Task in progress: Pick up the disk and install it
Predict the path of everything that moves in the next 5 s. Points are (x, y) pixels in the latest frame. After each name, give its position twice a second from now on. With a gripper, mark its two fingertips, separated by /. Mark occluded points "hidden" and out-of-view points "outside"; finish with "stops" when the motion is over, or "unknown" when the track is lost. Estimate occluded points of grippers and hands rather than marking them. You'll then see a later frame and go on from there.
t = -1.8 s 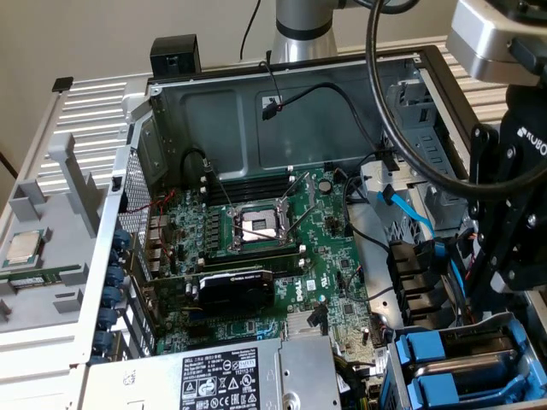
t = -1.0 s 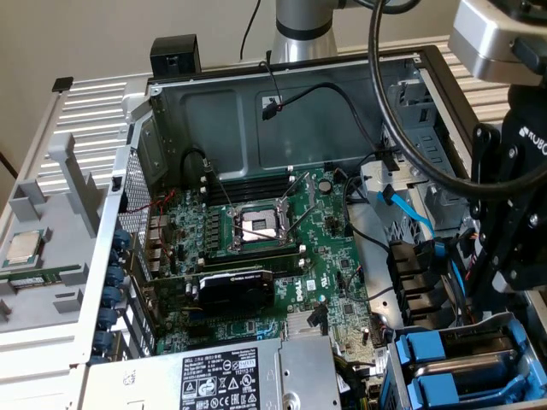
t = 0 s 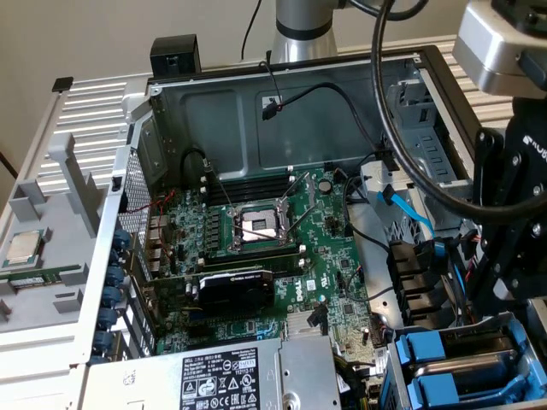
black robot gripper: (474, 313)/(484, 319) (472, 316)/(481, 323) (470, 320)/(479, 326) (468, 322)/(477, 329) (468, 323)/(476, 330) (468, 324)/(476, 331) (468, 326)/(476, 332) (467, 327)/(476, 334) stops

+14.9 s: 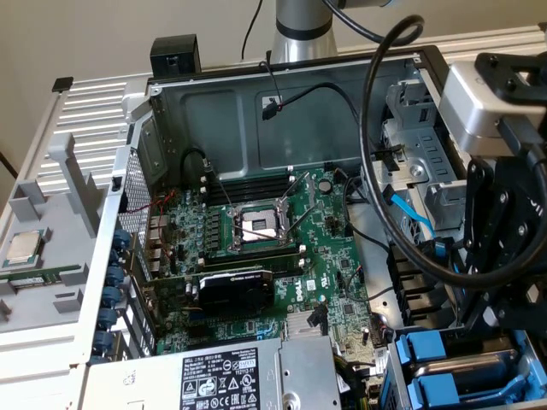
black robot gripper: (466, 334)/(474, 341) (465, 334)/(474, 341) (464, 335)/(473, 342) (464, 335)/(472, 342) (463, 336)/(472, 343) (463, 336)/(472, 343) (463, 336)/(472, 343) (463, 335)/(472, 344) (461, 324)/(473, 347) (461, 310)/(476, 346) (464, 294)/(482, 333)

